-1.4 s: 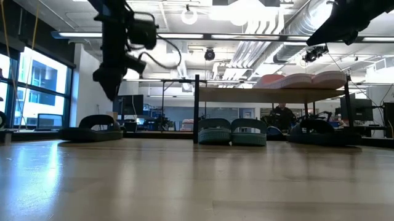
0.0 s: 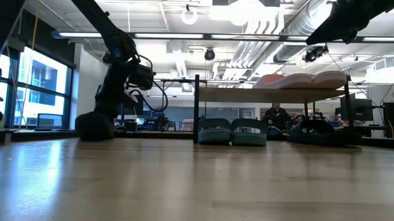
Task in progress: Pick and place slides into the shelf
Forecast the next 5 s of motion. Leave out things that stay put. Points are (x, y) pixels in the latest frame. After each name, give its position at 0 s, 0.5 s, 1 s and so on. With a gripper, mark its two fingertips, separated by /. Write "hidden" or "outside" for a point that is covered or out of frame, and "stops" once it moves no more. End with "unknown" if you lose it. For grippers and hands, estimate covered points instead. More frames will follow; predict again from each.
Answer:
black slide sandal: (95, 126) (133, 74) (172, 22) (200, 27) (220, 69) (241, 112) (251, 132) (254, 135) stops
robot's left gripper: (98, 123)/(98, 124) (105, 98)/(105, 98) (145, 12)/(145, 12) (216, 2)/(216, 2) (250, 70)/(250, 70) (268, 111)/(268, 111) (272, 121)/(272, 122) (279, 121)/(273, 134) (272, 102)/(262, 125) (236, 83)/(228, 93) (189, 28)/(183, 25)

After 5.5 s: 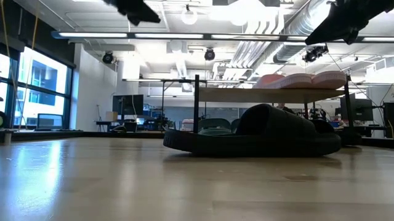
black slide sandal: (254, 135) (254, 135) (254, 135) (254, 135) (254, 135) (254, 135) (254, 135) (253, 135) (251, 133) (258, 79) (266, 24)
robot's left gripper: (161, 20)/(159, 18) (169, 53)/(168, 51) (182, 78)/(181, 77) (187, 82)/(186, 82) (186, 85)/(186, 84) (184, 88)/(184, 87) stops
robot's right gripper: (306, 42)/(306, 42) (299, 40)/(299, 40) (285, 29)/(285, 29) (268, 24)/(268, 24) (241, 38)/(252, 40) (250, 89)/(263, 87) (255, 110)/(267, 105) (260, 123)/(267, 119) (261, 113)/(261, 113) (258, 56)/(258, 56) outside

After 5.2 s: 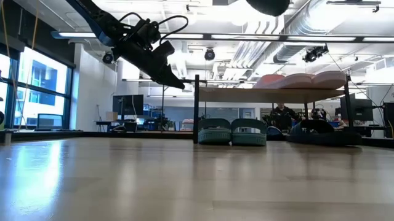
black slide sandal: (268, 2) (314, 37) (338, 98) (316, 132) (304, 134) (295, 132) (289, 132) (292, 133) stops
robot's right gripper: outside (310, 4)/(310, 4) (332, 82)/(332, 82) (307, 117)/(307, 117) (302, 116)/(302, 116) (291, 115)/(291, 115) (290, 118)/(290, 117) (296, 121)/(295, 117) (298, 112)/(298, 108) (287, 68)/(288, 69) (282, 119)/(282, 119)

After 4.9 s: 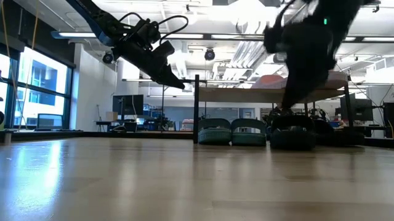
robot's right gripper: (283, 106)/(283, 107) (290, 138)/(290, 138) (311, 139)/(311, 139) (311, 137)/(311, 137) (309, 136)/(309, 136) (305, 134)/(305, 134) (308, 138)/(308, 138) (318, 139)/(318, 139) (335, 104)/(335, 104) (311, 88)/(311, 88) (300, 39)/(300, 39)

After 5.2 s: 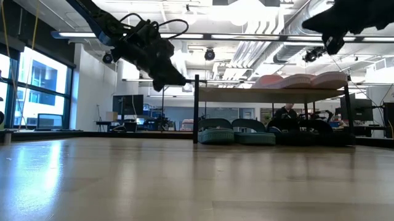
robot's left gripper: (185, 84)/(185, 82) outside outside outside outside outside (95, 4)/outside (105, 37)/(103, 33) (108, 58)/(107, 55) stops
robot's right gripper: (302, 25)/(302, 25) (315, 2)/(315, 2) outside (322, 5)/(322, 5) (330, 3)/(330, 3) (329, 2)/(329, 2) (321, 19)/(321, 19) (316, 40)/(316, 40) (314, 47)/(314, 47) (312, 48)/(312, 48) (312, 48)/(312, 48)

